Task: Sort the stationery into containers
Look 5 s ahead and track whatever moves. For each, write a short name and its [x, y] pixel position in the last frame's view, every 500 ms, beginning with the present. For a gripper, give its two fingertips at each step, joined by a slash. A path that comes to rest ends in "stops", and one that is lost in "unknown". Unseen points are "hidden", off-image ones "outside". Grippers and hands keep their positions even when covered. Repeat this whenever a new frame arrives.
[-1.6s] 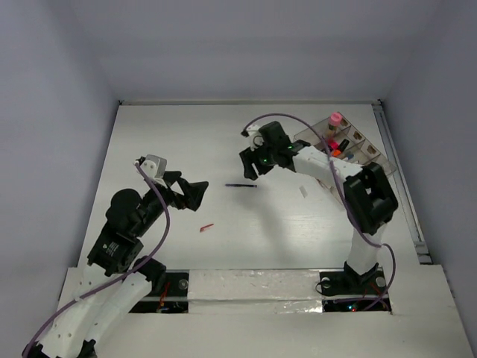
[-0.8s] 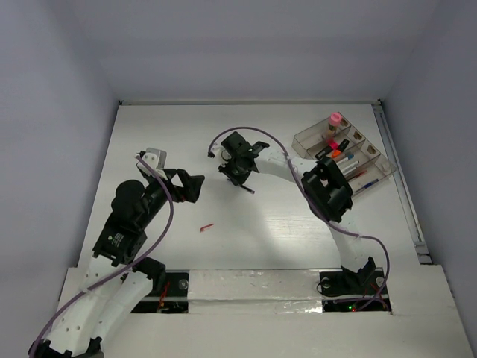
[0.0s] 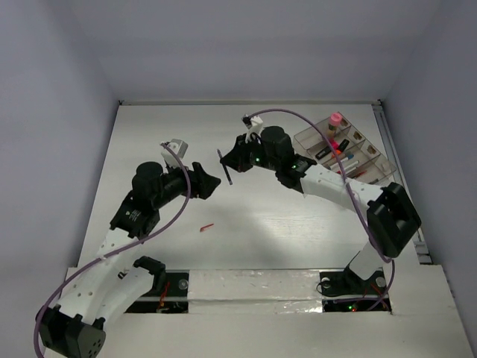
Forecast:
purple pen: [225, 166] [220, 168] [214, 170] [208, 171] [203, 172] stops
robot's left gripper: [202, 174]/[219, 179] [211, 169]/[221, 172] [219, 170]/[220, 170] [212, 169]/[214, 169] [208, 171]/[209, 171] stops
robot's right gripper: [221, 161]/[221, 161] [215, 161]/[215, 161] [213, 163]/[213, 163] [234, 161]/[237, 159] [298, 180]/[305, 180] [300, 186]/[310, 185] [301, 187]/[304, 187] [298, 188]/[305, 187] [294, 190]/[308, 188] [297, 198]/[308, 197] [300, 196]/[309, 195]

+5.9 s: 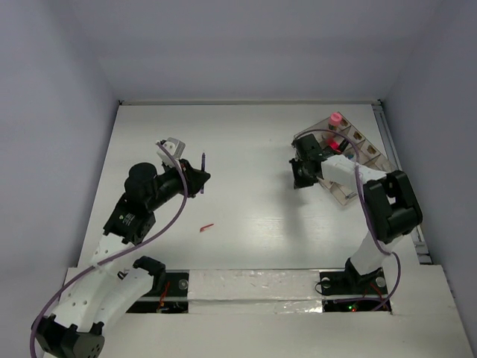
purple pen: [203, 173] [211, 176] [213, 175] [213, 175] [212, 175] [211, 174] [210, 175] [212, 179] [214, 182] [217, 183] [211, 165]
clear pen cap: [301, 190] [241, 153] [224, 139] [218, 141] [216, 143] [214, 147] [212, 151] [214, 156] [218, 159] [221, 161] [212, 142]
robot's left gripper: [207, 173]/[209, 173] [217, 176]/[218, 177] [218, 176]/[219, 177] [218, 176]/[219, 177] [217, 176]/[219, 176] [216, 174]/[217, 175] [214, 175]/[215, 175] [214, 182]/[215, 182] [218, 182]/[219, 183] [220, 183]/[221, 183] [215, 163]/[216, 164]
robot's right gripper: [294, 187]/[296, 187] [235, 152]/[237, 152] [225, 134]/[226, 134] [218, 139]/[219, 138] [215, 141]/[216, 141] [214, 143]/[215, 143] [209, 151]/[211, 150] [211, 160]/[212, 159] [216, 162]/[217, 161] [218, 164]/[219, 163] [223, 194]/[231, 188]

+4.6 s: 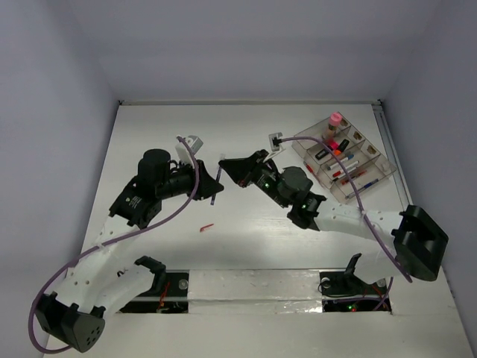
purple pen: [217, 183] [211, 164] [219, 173] [223, 175] [228, 168] hidden hidden [354, 191] stops
clear pen cap: [221, 161] [212, 141] [222, 150] [225, 152] [230, 146] hidden hidden [363, 185] hidden hidden hidden
robot's left gripper: [221, 184]/[222, 184] [215, 163]/[216, 163] [225, 174]/[226, 174] [229, 176]/[230, 177] [220, 174]/[231, 185] [204, 179]/[223, 195] [202, 183]/[221, 201] [201, 183]/[221, 200] [201, 183]/[221, 199] stops
robot's right gripper: [219, 164]/[220, 164] [224, 193]/[234, 186] [221, 166]/[231, 158] [216, 167]/[218, 165] [239, 145]/[241, 145] [360, 142]/[362, 144] [372, 166]/[374, 167] [341, 157]/[353, 163] [304, 176]/[316, 176] [308, 181]/[319, 180] [306, 178]/[322, 175]

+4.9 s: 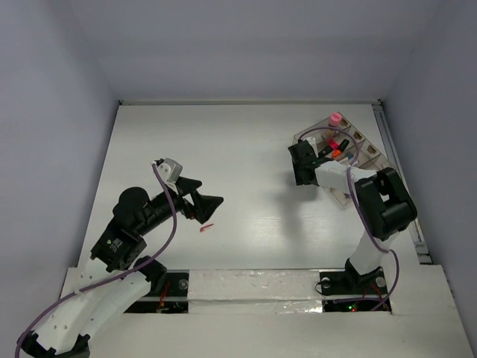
purple pen: [354, 191] [357, 191] [358, 191] [360, 189] [362, 188] [362, 187] stops
red pen: hidden [315, 177] [315, 177] [315, 176] [313, 175] [307, 175] [287, 177] [264, 181] [240, 184] [228, 187] [226, 191]
robot's left gripper: [202, 182]/[223, 197] [202, 182]/[223, 197] [202, 182]/[223, 196] [202, 181]/[223, 196] [202, 181]/[222, 196] [202, 181]/[223, 195] [212, 183]/[229, 195] [222, 183]/[232, 184] [230, 177]/[237, 177] [232, 176]/[233, 176] [223, 171]/[225, 172]
robot's right gripper: [307, 179]/[322, 177] [300, 177]/[319, 175] [294, 180]/[312, 179] [300, 178]/[321, 176] [297, 179]/[316, 178] [298, 180]/[308, 180] [276, 187]/[276, 187] [247, 182]/[247, 182] [233, 190]/[233, 190] [227, 192]/[227, 192] [229, 202]/[233, 196]

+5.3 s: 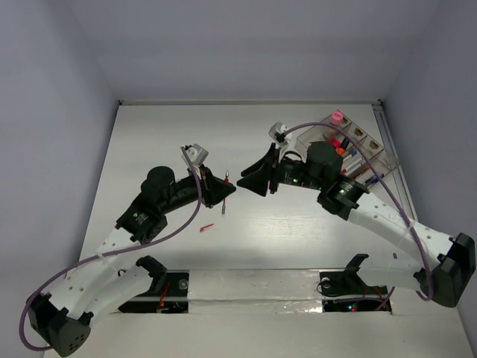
red pen: [225, 193] [226, 195] [227, 197] [228, 195] [229, 193] [224, 192] [204, 170] [186, 149] [179, 142] [179, 143] [185, 150]
robot's left gripper: [233, 185]/[234, 186] [236, 191]/[237, 192] [236, 190]/[237, 192] [235, 190]/[236, 191] [233, 190]/[237, 193] [230, 190]/[231, 191] [213, 174]/[215, 174] [180, 138]/[182, 138] [182, 139]/[184, 139] stops
robot's right gripper: [236, 183]/[240, 175] [227, 178]/[233, 168] [223, 181]/[226, 175] [224, 181]/[224, 181] [227, 174]/[227, 174] [226, 179]/[231, 172] [234, 194]/[235, 190] [217, 220]/[221, 210] [205, 230]/[208, 216] [203, 229]/[205, 219] [210, 225]/[210, 225]

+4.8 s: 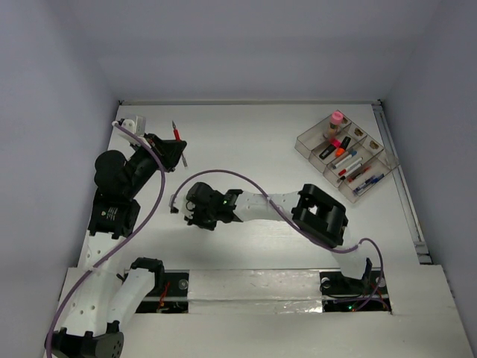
red pen: [180, 145] [192, 157] [219, 182] [219, 180] [217, 177] [215, 176] [215, 175] [215, 175] [213, 175] [213, 176] [216, 180]
red pen cap: hidden [247, 197] [239, 145] [222, 143] [216, 148] [214, 149] [215, 149] [216, 149] [215, 151] [216, 154] [220, 159]
robot's left gripper: [182, 140]/[184, 140] [197, 155]/[198, 155] [224, 179]/[225, 180] [223, 177]/[224, 178] [222, 176]/[223, 176] [220, 173]/[221, 174] [220, 173]/[221, 173] [219, 172]/[220, 173] [216, 168]/[217, 168] [217, 171]/[218, 171] [220, 175]/[221, 175]
robot's right gripper: [201, 226]/[201, 226] [240, 193]/[240, 193] [238, 136]/[238, 136] [220, 135]/[220, 135] [215, 140]/[215, 140] [215, 140]/[215, 140] [216, 140]/[216, 140] [217, 141]/[217, 141] [211, 146]/[211, 146] [215, 151]/[215, 151] [220, 158]/[220, 158]

